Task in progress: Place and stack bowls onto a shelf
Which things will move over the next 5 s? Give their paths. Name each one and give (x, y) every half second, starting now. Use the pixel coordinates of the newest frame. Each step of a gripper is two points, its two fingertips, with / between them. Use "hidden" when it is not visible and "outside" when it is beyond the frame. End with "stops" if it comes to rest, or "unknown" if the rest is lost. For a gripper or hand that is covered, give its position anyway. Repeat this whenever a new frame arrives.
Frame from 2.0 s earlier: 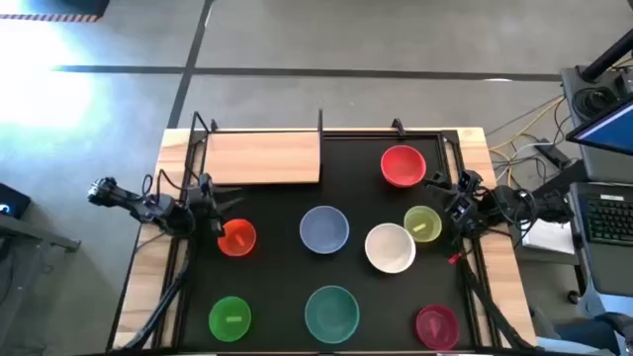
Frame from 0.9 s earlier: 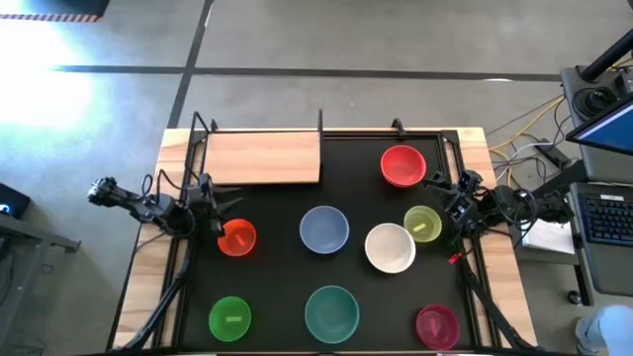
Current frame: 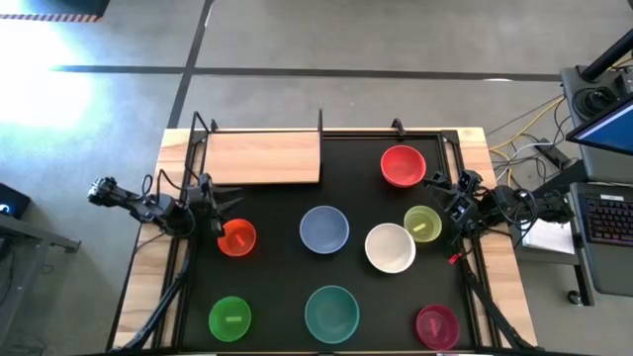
left gripper: (242, 188)/(244, 198) (242, 188)/(244, 198) (242, 188)/(244, 198) (242, 188)/(244, 198) (242, 188)/(244, 198) (242, 188)/(244, 198) (242, 188)/(244, 198) (241, 186)/(243, 196) (241, 185)/(243, 194) (252, 191)/(254, 201) (279, 213)/(280, 225)

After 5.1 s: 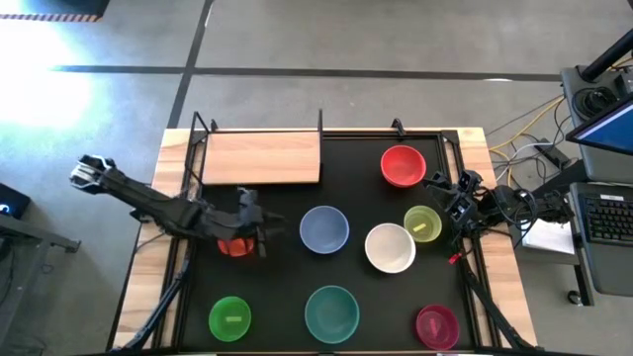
blue bowl: (324, 229) (324, 229) (324, 229) (324, 229) (319, 228) (310, 222) (288, 208) (277, 200) (266, 191) (254, 181) (240, 161)
left gripper: (285, 218)/(285, 230) (301, 226)/(300, 244) (306, 230)/(301, 247) (311, 234)/(302, 249) (307, 241)/(305, 245) (301, 235)/(299, 239) (283, 223)/(282, 227) (275, 215)/(274, 219) (267, 207)/(267, 211) (259, 197)/(259, 200) (247, 176)/(248, 179)

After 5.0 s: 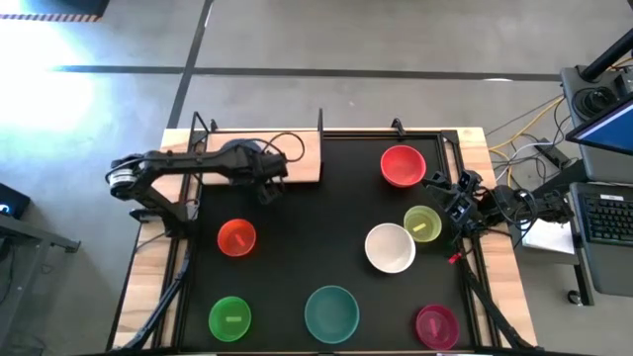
blue bowl: (240, 161) (230, 149) (224, 149) stops
left gripper: (247, 176)/(248, 179) (240, 163)/(242, 166) (236, 162)/(238, 164) (234, 160)/(239, 168) (231, 159)/(241, 172) (244, 175)/(252, 190) (256, 192)/(262, 207) (271, 209)/(274, 226) (301, 232)/(301, 249) (325, 231)/(324, 246) (327, 229)/(329, 243)
right gripper: (425, 179)/(422, 184) (425, 179)/(422, 184) (425, 179)/(422, 184) (425, 179)/(422, 184) (425, 179)/(422, 184) (424, 182)/(421, 189) (423, 185)/(420, 194) (421, 187)/(419, 197) (420, 180)/(417, 192) (412, 183)/(410, 191) (412, 179)/(408, 187)

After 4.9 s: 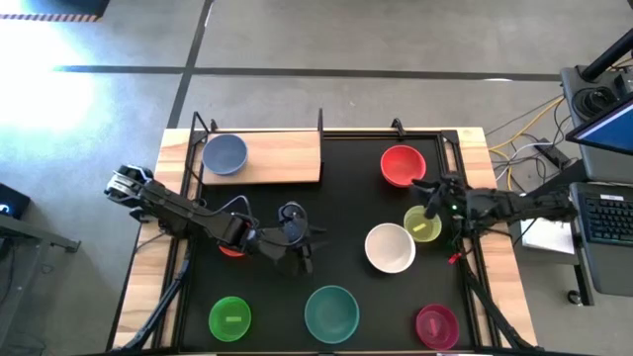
red bowl: (403, 166) (403, 166) (403, 166) (403, 166) (403, 167) (405, 170) (389, 187) (368, 220) (358, 241) (354, 246) (351, 252)
left gripper: (327, 229)/(329, 243) (327, 227)/(329, 242) (326, 227)/(328, 242) (325, 227)/(327, 242) (324, 226)/(326, 242) (324, 226)/(326, 242) (326, 226)/(327, 241) (328, 226)/(328, 242) (332, 237)/(331, 256) (333, 243)/(329, 264) (335, 249)/(326, 271)
right gripper: (412, 180)/(409, 188) (408, 176)/(402, 184) (406, 176)/(400, 186) (403, 176)/(399, 189) (401, 177)/(398, 191) (402, 183)/(400, 189) (393, 197)/(392, 201) (380, 229)/(379, 233) (375, 251)/(374, 255) (373, 254)/(372, 258) (371, 258)/(371, 262)

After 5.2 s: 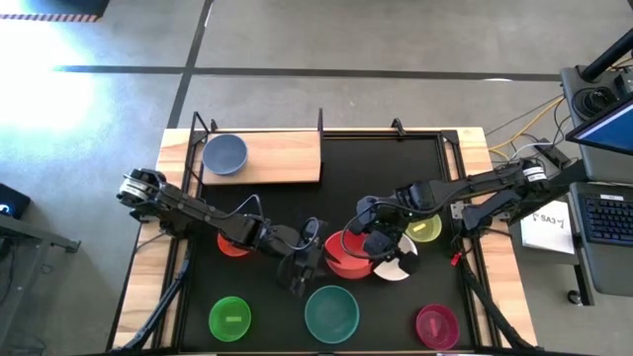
red bowl: (349, 254) (345, 255) (340, 249) (328, 239) (280, 193) (232, 156) (224, 150) stops
left gripper: (335, 251)/(325, 274) (331, 266)/(329, 270) (330, 264)/(328, 268) (323, 256)/(321, 260) (283, 209)/(283, 213) (242, 172)/(243, 176) (235, 165)/(237, 169) (237, 164)/(239, 168) (234, 161)/(240, 169) (236, 164)/(246, 178) (253, 185)/(259, 200)
right gripper: (370, 259)/(370, 263) (366, 257)/(368, 263) (363, 241)/(371, 257) (378, 203)/(383, 222) (383, 181)/(387, 199) (385, 183)/(389, 201) (386, 184)/(389, 202) (386, 184)/(389, 202) (385, 185)/(388, 203) (382, 198)/(385, 216) (382, 232)/(386, 249)

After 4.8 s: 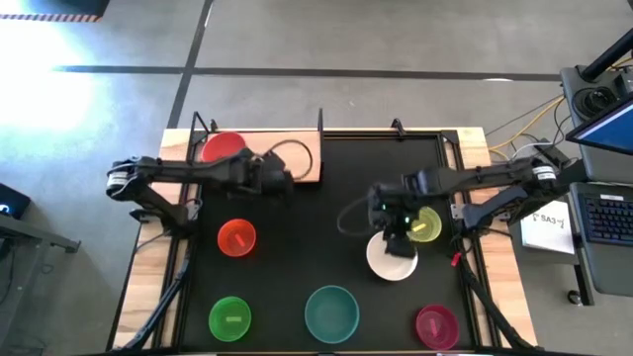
white bowl: (392, 255) (392, 255) (392, 255) (388, 260) (374, 258) (358, 262) (349, 265) (345, 261) (342, 259) (343, 248) (345, 244)
left gripper: (246, 175)/(254, 190) (262, 201)/(267, 216) (268, 207)/(272, 222) (272, 215)/(274, 231) (278, 221)/(276, 238) (299, 240)/(290, 257) (315, 254)/(303, 271) (327, 262)/(313, 277) (330, 270)/(322, 278) (332, 265)/(329, 269) (332, 259)/(329, 263)
right gripper: (381, 217)/(385, 234) (383, 254)/(389, 271) (388, 267)/(394, 283) (386, 277)/(388, 282) (379, 275)/(380, 279) (373, 275)/(374, 279) (369, 272)/(370, 276) (365, 266)/(366, 270) (362, 266)/(363, 270) (358, 260)/(362, 266) (359, 249)/(368, 262)

